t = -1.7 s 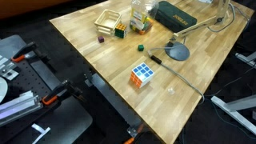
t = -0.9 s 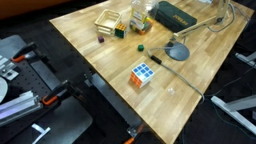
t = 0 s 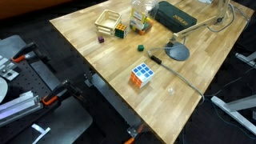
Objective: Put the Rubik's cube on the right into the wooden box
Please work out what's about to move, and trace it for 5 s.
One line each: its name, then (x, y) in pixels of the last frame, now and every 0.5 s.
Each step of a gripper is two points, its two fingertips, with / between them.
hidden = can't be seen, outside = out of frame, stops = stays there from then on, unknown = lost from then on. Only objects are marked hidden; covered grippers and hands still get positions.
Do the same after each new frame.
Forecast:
gripper: outside outside (138, 1)/outside (145, 32)/(131, 14) (152, 48)/(139, 28) (153, 49)/(140, 29) (140, 65)/(129, 47) (140, 69)/(130, 52) (141, 70)/(131, 53) (148, 80)/(135, 65) (153, 83)/(137, 68)

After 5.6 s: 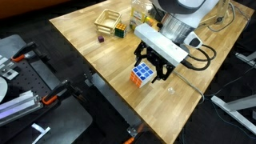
large white-bodied Rubik's cube: (142, 75) (142, 75) (141, 75) (141, 74) (141, 74) (141, 74) (142, 73) (141, 66) (136, 51) (132, 37) (129, 29)
gripper: (153, 81)/(137, 67) (149, 82)/(134, 68) (151, 78)/(136, 64) (153, 78)/(138, 64) (149, 78)/(136, 64) (149, 79)/(138, 64) (148, 78)/(140, 66) (148, 71)/(139, 59) (143, 50)/(131, 42) (141, 39)/(127, 33) (140, 36)/(126, 30)

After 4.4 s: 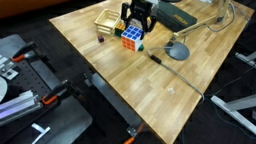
large white-bodied Rubik's cube: (132, 38) (130, 31) (126, 20) (120, 8) (116, 6) (116, 6) (113, 7) (106, 9) (106, 12) (107, 15) (106, 15)
gripper: (141, 39)/(127, 32) (141, 39)/(127, 33) (132, 12)/(118, 9) (126, 3)/(113, 3) (120, 3)/(108, 3) (122, 1)/(109, 0) (119, 3)/(106, 2) (112, 5)/(99, 3) (113, 12)/(100, 8) stops

